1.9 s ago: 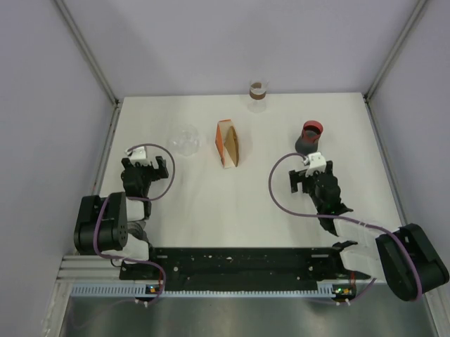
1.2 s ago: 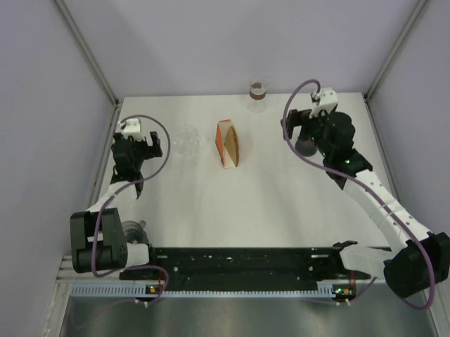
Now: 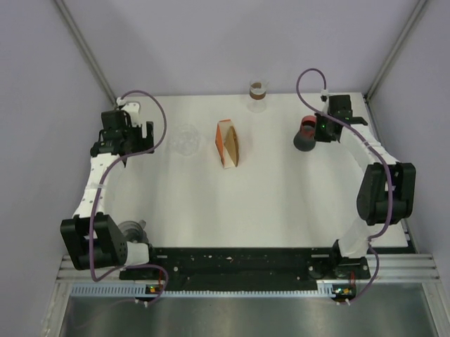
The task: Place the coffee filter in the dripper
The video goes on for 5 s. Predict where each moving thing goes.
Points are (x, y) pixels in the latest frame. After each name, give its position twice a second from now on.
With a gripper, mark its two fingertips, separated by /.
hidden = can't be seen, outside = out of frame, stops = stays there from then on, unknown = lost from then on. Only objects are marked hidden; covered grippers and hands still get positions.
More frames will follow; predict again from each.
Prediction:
dark carafe with red rim: (307, 134) (307, 134) (307, 134) (304, 136) (268, 167) (233, 198) (215, 202) (208, 199) stops
robot's left gripper: (129, 144)/(152, 145) (131, 148)/(153, 149) (132, 149)/(154, 150) (132, 149)/(154, 151) (132, 150)/(154, 152) (132, 150)/(154, 152) (131, 150)/(153, 152) (132, 150)/(154, 152) (132, 151)/(154, 152) stops
robot's right gripper: (313, 139)/(313, 139) (291, 151)/(294, 150) (293, 114)/(307, 111) (298, 131)/(298, 131) (282, 154)/(282, 154) (238, 203)/(238, 202) (213, 206)/(210, 202) (202, 188)/(200, 168) (235, 135)/(242, 131) (233, 137)/(238, 135) (232, 140)/(236, 138)

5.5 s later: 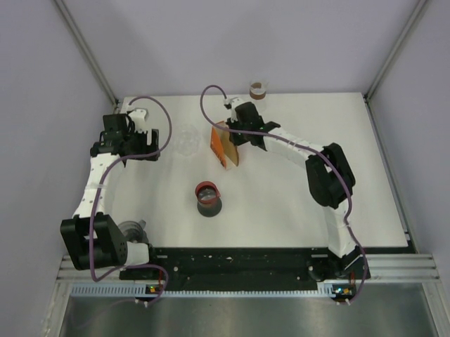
orange coffee filter box: (224, 145) (225, 145) (226, 145) (227, 145) (231, 145) (236, 143) (236, 142) (237, 143) (238, 147) (240, 150) (240, 155)
brown paper coffee filter: (230, 147) (231, 147) (233, 147) (234, 148) (238, 151) (243, 150) (243, 150) (247, 150) hidden hidden hidden
robot's left gripper: (139, 152)/(159, 154) (163, 137)/(177, 142) (195, 128)/(208, 134) (202, 129)/(213, 131) (203, 131)/(214, 132) (208, 133)/(220, 134) (206, 133)/(218, 134) (206, 133)/(218, 135) (208, 130)/(220, 132) (211, 131)/(226, 135) (224, 140)/(228, 142)
robot's right gripper: (231, 139)/(231, 139) (232, 141)/(232, 141) (234, 142)/(234, 142) (228, 145)/(230, 143) (225, 151)/(229, 148) (237, 139)/(249, 134) (238, 137)/(247, 139) (237, 138)/(237, 138) (231, 145)/(231, 145) (240, 158)/(241, 157) (235, 163)/(237, 161)

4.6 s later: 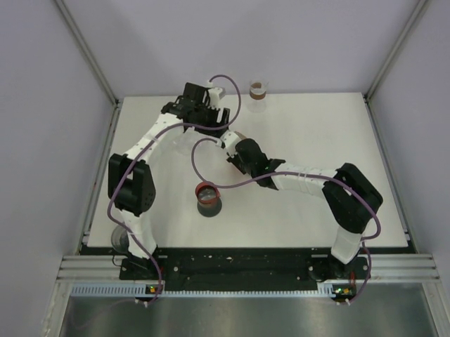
orange coffee filter box: (240, 151) (240, 155) (240, 158) (243, 162) (245, 163) (246, 164) stops
robot's left gripper: (214, 133)/(229, 137) (225, 141)/(227, 142) (228, 140)/(228, 140) (232, 142)/(232, 142) (233, 142)/(233, 142) stops
robot's right gripper: (239, 159)/(240, 158) (233, 164)/(237, 161) (237, 162)/(247, 152) (244, 167)/(253, 159) (238, 176)/(245, 169) (242, 176)/(247, 172) (249, 169)/(250, 169) (253, 165)/(255, 164) (252, 166)/(253, 165) (251, 166)/(255, 163) (248, 165)/(251, 163)

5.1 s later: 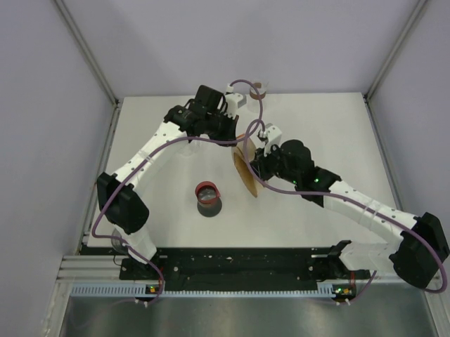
brown paper coffee filter: (246, 173) (249, 169) (245, 171) (246, 171) (247, 171) (248, 170) (250, 168) (254, 165) stops
robot's right gripper: (248, 164)/(251, 162) (249, 162)/(252, 160) (247, 165)/(251, 162) (239, 161)/(245, 157) (240, 160)/(245, 157) (241, 158)/(245, 155) (246, 153)/(248, 152) (252, 149)/(254, 148) (256, 149)/(256, 149) (253, 148)/(254, 148) (254, 153)/(254, 153)

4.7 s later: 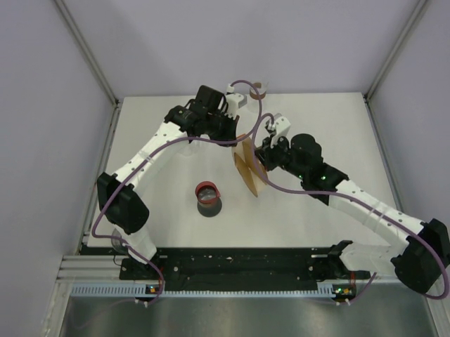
brown paper coffee filter: (256, 161) (258, 166) (260, 168) (268, 164) (270, 168) (265, 168) (262, 171) (265, 176) (266, 173) stops
robot's left gripper: (236, 144)/(236, 144) (237, 144)/(237, 144) (239, 150)/(239, 150) (239, 150)/(239, 150) (237, 148)/(242, 151) (238, 149)/(243, 152) (239, 149)/(243, 152) (239, 148)/(244, 152) (238, 146)/(246, 152) (236, 141)/(249, 150) (199, 116)/(218, 126)
robot's right gripper: (254, 150)/(254, 150) (256, 159)/(256, 159) (260, 162)/(260, 162) (271, 153)/(271, 153) (273, 157)/(273, 157) (268, 156)/(268, 156) (265, 163)/(265, 163) (263, 167)/(266, 165) (265, 165)/(271, 162) (266, 161)/(272, 157) (262, 156)/(277, 147)

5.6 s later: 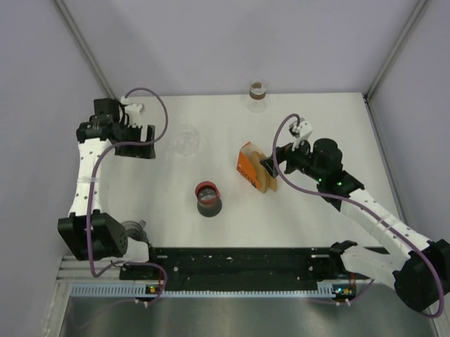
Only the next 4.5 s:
smoky grey dripper: (129, 236) (133, 234) (137, 231) (144, 226) (166, 208) (187, 189) (203, 178) (202, 176) (201, 178) (203, 182)
robot's left gripper: (131, 154)/(154, 156) (109, 207)/(132, 209) (114, 230)/(132, 232) (130, 225)/(130, 225) (151, 191)/(151, 191) (177, 162)/(177, 162) (194, 172)/(194, 172) (193, 168)/(193, 168) (193, 170)/(193, 170) (192, 175)/(192, 175)

